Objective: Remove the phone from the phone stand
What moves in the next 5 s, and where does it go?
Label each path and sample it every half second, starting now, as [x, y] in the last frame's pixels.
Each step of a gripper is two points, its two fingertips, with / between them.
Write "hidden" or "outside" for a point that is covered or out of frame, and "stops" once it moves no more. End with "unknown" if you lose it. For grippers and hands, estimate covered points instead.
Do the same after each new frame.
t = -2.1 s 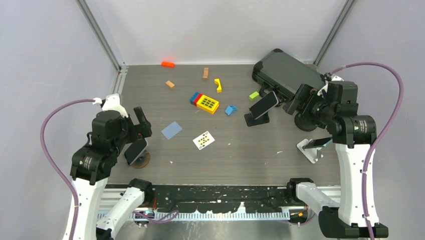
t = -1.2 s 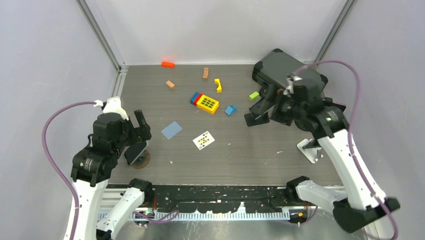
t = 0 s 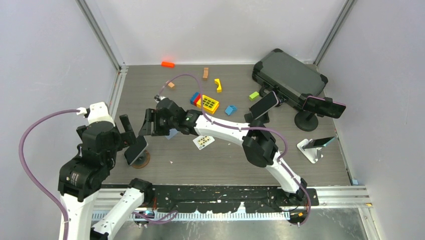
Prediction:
black phone: [135, 151] [135, 151] [135, 151] [135, 145] [157, 118] [172, 114] [169, 121] stops
left gripper: [124, 115]/[108, 119] [124, 117]/[108, 121] [125, 117]/[109, 121] [123, 115]/[107, 119] [122, 115]/[106, 119] [124, 117]/[108, 120] [127, 118]/[111, 121] [128, 119]/[112, 121] [129, 119]/[113, 122] [131, 119]/[115, 122] [138, 120]/[122, 123]
right gripper: [140, 135]/[147, 110] [139, 139]/[145, 115] [139, 140]/[144, 132] [140, 137]/[144, 131] [164, 115]/[167, 108] [179, 112]/[181, 106] [177, 119]/[177, 113] [182, 123]/[176, 115] [189, 122]/[185, 110] [212, 109]/[216, 97] [251, 93]/[265, 96]

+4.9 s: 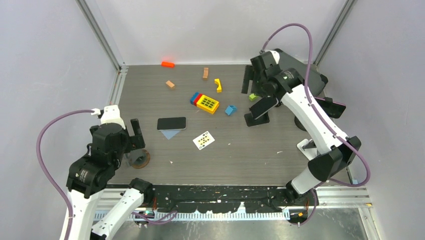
black phone with silver edge: [264, 105] [264, 105] [264, 105] [264, 106] [263, 106] [263, 106] [265, 102] [253, 96] [213, 103] [172, 126] [168, 132]
left gripper: [134, 119]/[118, 123] [148, 121]/[132, 123] [149, 122]/[133, 123] [149, 122]/[133, 123] [149, 122]/[133, 123] [149, 122]/[133, 123] [149, 122]/[133, 123] [147, 121]/[131, 123] [141, 119]/[125, 122] [138, 121]/[122, 123] [139, 124]/[123, 126]
right gripper: [244, 93]/[258, 95] [269, 92]/[281, 99] [272, 94]/[281, 102] [271, 96]/[279, 103] [270, 97]/[277, 102] [270, 97]/[275, 101] [272, 91]/[276, 95] [260, 86]/[264, 90] [221, 95]/[225, 100] [180, 120]/[183, 125] [175, 127]/[179, 132]

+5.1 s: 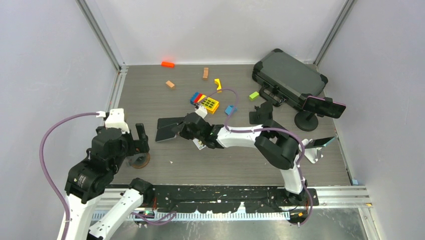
left gripper: [139, 124]/[124, 126] [139, 124]/[124, 126] [139, 125]/[124, 127] [139, 125]/[124, 127] [140, 125]/[124, 127] [141, 125]/[125, 127] [147, 124]/[131, 125] [152, 120]/[137, 122] [154, 121]/[138, 122] [157, 120]/[142, 121] [160, 119]/[145, 120]
right gripper: [175, 128]/[179, 133] [177, 131]/[180, 136] [177, 133]/[182, 138] [176, 133]/[182, 140] [177, 131]/[185, 139] [199, 113]/[203, 130] [252, 116]/[251, 131] [290, 131]/[296, 140] [312, 132]/[320, 141] [319, 129]/[328, 139] [319, 131]/[327, 139]

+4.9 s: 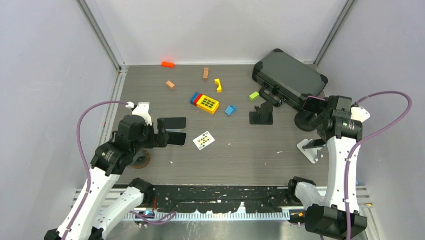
dark phone with blue edge: [319, 143] [319, 143] [319, 142] [318, 142] [317, 138] [311, 135] [290, 134] [247, 134] [201, 139] [195, 137] [204, 125]
right gripper: [319, 131]/[327, 139] [318, 132]/[327, 140] [320, 134]/[327, 141] [321, 135]/[326, 141] [322, 133]/[326, 137] [318, 131]/[322, 135] [299, 129]/[303, 134] [254, 128]/[258, 134] [207, 133]/[210, 139] [203, 130]/[206, 135] [211, 117]/[215, 123]

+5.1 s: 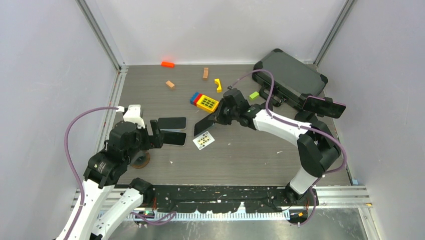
right gripper: [212, 116]/[216, 121] [211, 117]/[215, 122] [210, 118]/[215, 124] [209, 120]/[213, 126] [215, 117]/[214, 127] [235, 104]/[248, 107] [282, 106]/[294, 113] [308, 104]/[317, 116] [312, 97]/[318, 113] [310, 87]/[318, 113] [317, 84]/[321, 117]

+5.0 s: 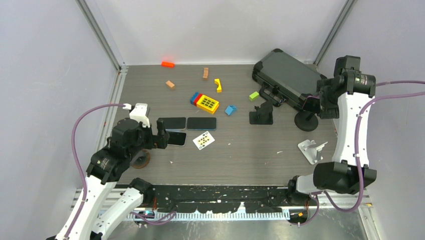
purple phone: [324, 107] [324, 107] [324, 107] [321, 104] [318, 100] [297, 82] [252, 102] [233, 121] [231, 129] [232, 133] [235, 130]
black round-base phone stand: [308, 117] [308, 117] [308, 117] [306, 115] [299, 108] [278, 93] [245, 122] [228, 142] [221, 146] stops
left gripper: [160, 120]/[145, 121] [160, 120]/[145, 121] [159, 121]/[144, 122] [159, 121]/[143, 123] [159, 121]/[143, 123] [159, 121]/[143, 123] [159, 121]/[143, 123] [167, 127]/[151, 124] [179, 135]/[163, 126] [190, 140]/[175, 128] [194, 141]/[180, 129]
right gripper: [317, 84]/[321, 117] [317, 84]/[319, 115] [316, 88]/[318, 114] [317, 98]/[319, 111] [317, 96]/[320, 107] [297, 78]/[300, 90] [254, 96]/[257, 107] [236, 115]/[238, 126] [234, 124]/[236, 136] [233, 127]/[235, 139] [232, 125]/[236, 135]

